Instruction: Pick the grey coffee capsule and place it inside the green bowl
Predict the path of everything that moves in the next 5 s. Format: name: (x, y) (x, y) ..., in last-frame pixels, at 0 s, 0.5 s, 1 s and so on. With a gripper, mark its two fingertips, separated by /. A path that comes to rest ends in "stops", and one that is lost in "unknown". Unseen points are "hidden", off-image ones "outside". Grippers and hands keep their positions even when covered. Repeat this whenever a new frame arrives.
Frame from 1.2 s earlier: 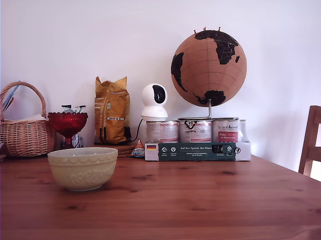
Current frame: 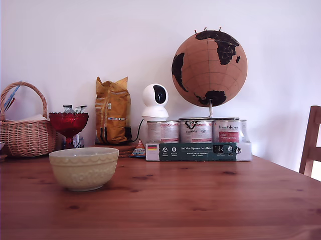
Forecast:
grey coffee capsule: hidden hidden hidden hidden hidden hidden hidden (37, 125) (77, 120) (84, 126) (82, 131)
gripper: outside outside outside outside outside outside outside (34, 131)/(40, 126) (94, 117)/(100, 115) (94, 122)/(101, 121) (87, 130)/(101, 130)

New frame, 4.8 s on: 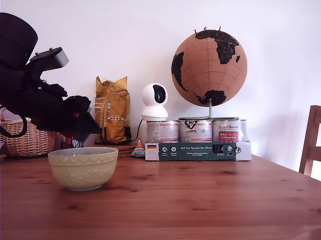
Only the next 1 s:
gripper: (89, 130)/(101, 130) (78, 91)/(89, 90) (36, 26)/(39, 26)

